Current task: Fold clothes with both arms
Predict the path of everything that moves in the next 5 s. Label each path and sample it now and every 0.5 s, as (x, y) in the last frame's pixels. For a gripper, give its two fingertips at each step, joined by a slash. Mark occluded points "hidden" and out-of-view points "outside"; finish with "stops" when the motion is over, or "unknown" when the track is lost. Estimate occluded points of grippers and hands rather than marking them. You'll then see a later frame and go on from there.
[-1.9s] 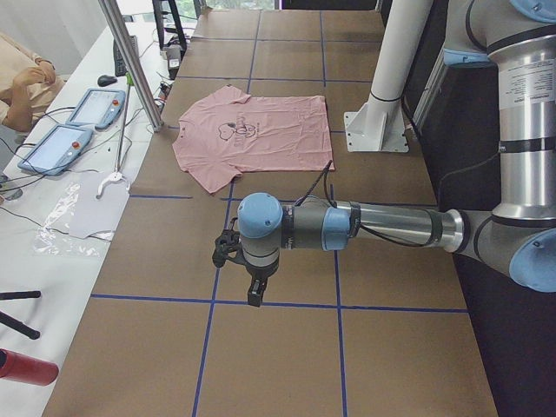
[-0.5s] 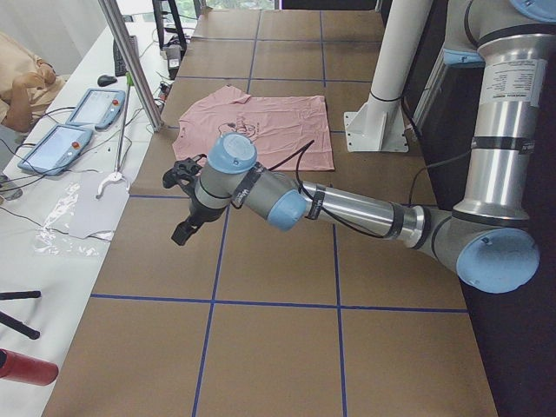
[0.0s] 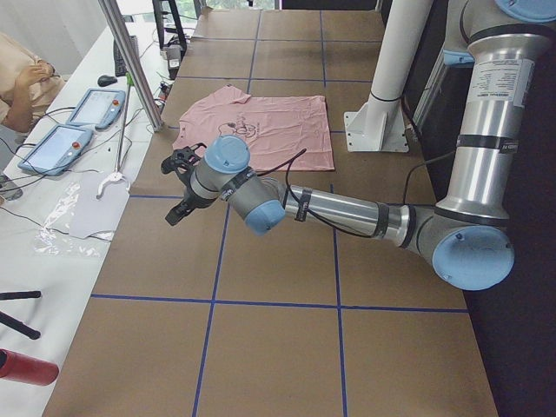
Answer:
robot's left gripper: (174, 221)/(198, 203) (182, 217)/(206, 200) (183, 216)/(207, 199) (183, 216)/(207, 199) (183, 217)/(207, 200) (183, 217)/(207, 200) (183, 217)/(207, 201) (184, 218)/(207, 201) (184, 219)/(208, 202) stops
robot's right gripper: (251, 8)/(249, 3) (236, 44)/(237, 37) (229, 73)/(231, 66) (229, 82)/(231, 76) (230, 85)/(231, 80) (228, 88)/(230, 83) (229, 88)/(230, 83) (228, 86)/(229, 86) (224, 89)/(224, 89) (224, 102)/(224, 102) (221, 107)/(225, 100)

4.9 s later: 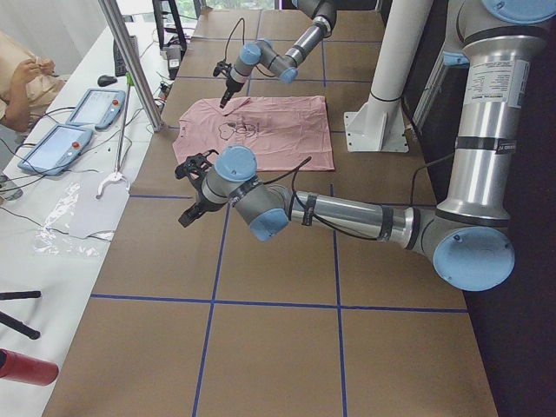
robot's left gripper: (187, 222)/(210, 205) (190, 214)/(206, 197) (185, 201)/(193, 188) (198, 189)/(202, 178) (207, 193)/(210, 183) (209, 195)/(211, 186) (210, 193)/(212, 187) (212, 183)/(212, 183) (211, 157)/(211, 157) (216, 143)/(216, 142) (217, 144)/(217, 142)
robot's right gripper: (222, 108)/(225, 102) (219, 91)/(223, 80) (225, 59)/(224, 50) (234, 50)/(232, 42) stops

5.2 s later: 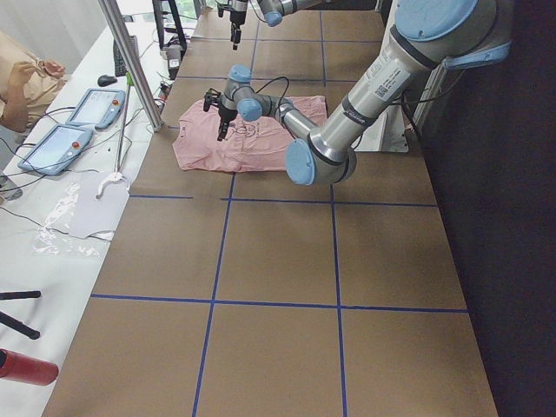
robot's left gripper: (220, 141)/(221, 134) (241, 134)/(245, 118) (282, 138)/(285, 121) (316, 155)/(315, 140) (329, 171)/(328, 159) (332, 172)/(331, 163) (332, 166)/(332, 166) (332, 163)/(332, 163) stops
robot's right gripper: (236, 51)/(233, 43) (255, 67)/(255, 61) (299, 80)/(300, 74) (316, 84)/(317, 78) (317, 84)/(318, 77) (317, 84)/(318, 77) (317, 84)/(318, 78) (318, 91)/(320, 85) (319, 95)/(321, 89) (319, 98)/(321, 93) (321, 100)/(322, 95)

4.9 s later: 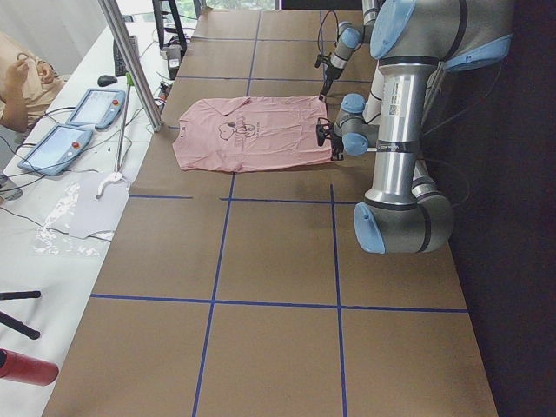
pink T-shirt: (252, 134) (252, 134) (253, 134) (262, 133) (272, 133) (277, 134) (275, 136) (266, 140) (262, 142) stops
robot's left gripper: (333, 160)/(333, 159) (333, 159)/(333, 159) (333, 159)/(333, 159) (334, 156)/(334, 156) (349, 127)/(349, 127) (353, 103)/(353, 102) (322, 110)/(322, 109) (291, 117)/(291, 116) (274, 123)/(274, 123) (253, 139)/(253, 138) (238, 160)/(238, 159)
robot's right gripper: (321, 100)/(322, 95) (321, 100)/(322, 96) (321, 99)/(322, 98) (321, 96)/(321, 96) (326, 76)/(326, 76) (330, 52)/(330, 52) (307, 61)/(307, 61) (276, 64)/(276, 63) (260, 72)/(261, 72) (245, 83)/(245, 83) (238, 91)/(239, 91)

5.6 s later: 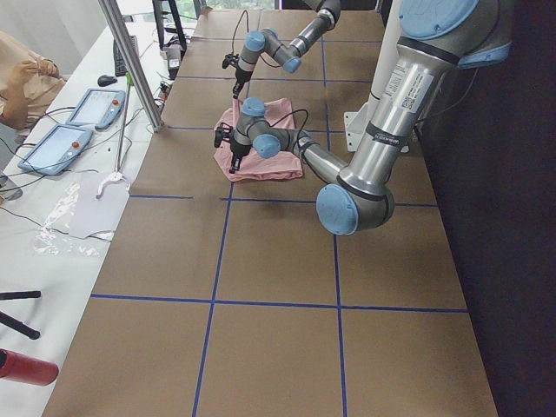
pink T-shirt: (259, 142) (259, 142) (259, 142) (259, 142) (259, 142) (259, 142) (258, 143) (256, 145) (242, 154) (230, 161) (228, 164)
robot's left gripper: (232, 173)/(232, 173) (240, 166)/(243, 157) (269, 169)/(271, 151) (285, 171)/(284, 160) (290, 175)/(289, 165) (294, 176)/(293, 168) (299, 175)/(299, 170) (291, 179)/(291, 178) (243, 189)/(243, 188) (186, 203)/(186, 203) (164, 207)/(173, 199)
robot's right gripper: (236, 98)/(236, 98) (232, 95)/(235, 88) (242, 81)/(245, 73) (243, 80)/(246, 72) (243, 80)/(246, 72) (244, 81)/(246, 72) (244, 81)/(246, 72) (244, 81)/(247, 73) (245, 83)/(248, 74) (245, 83)/(248, 75) (247, 91)/(251, 84)

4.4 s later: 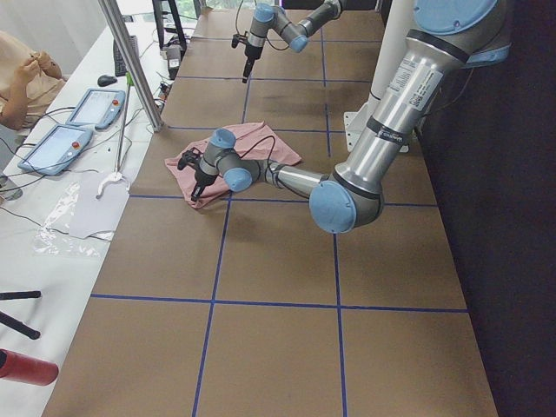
pink T-shirt: (231, 161) (228, 164) (226, 166) (223, 169) (223, 169) (223, 169) (224, 169) (224, 169) (240, 157) (266, 139) (272, 137)
robot's left gripper: (197, 200)/(197, 199) (167, 207)/(172, 202) (164, 205)/(180, 190) (170, 209)/(184, 192) (172, 208)/(186, 191) (172, 209)/(186, 192) (173, 209)/(186, 192) (173, 208)/(186, 192) (173, 206)/(187, 189) (181, 201)/(194, 184) (187, 193)/(200, 177)
robot's right gripper: (245, 83)/(248, 75) (246, 87)/(250, 79) (242, 108)/(248, 102) (243, 129)/(249, 123) (246, 133)/(251, 126) (249, 134)/(253, 129) (251, 134)/(253, 131) (252, 131)/(252, 131) (263, 117)/(263, 117) (300, 108)/(300, 108) (310, 109)/(310, 106)

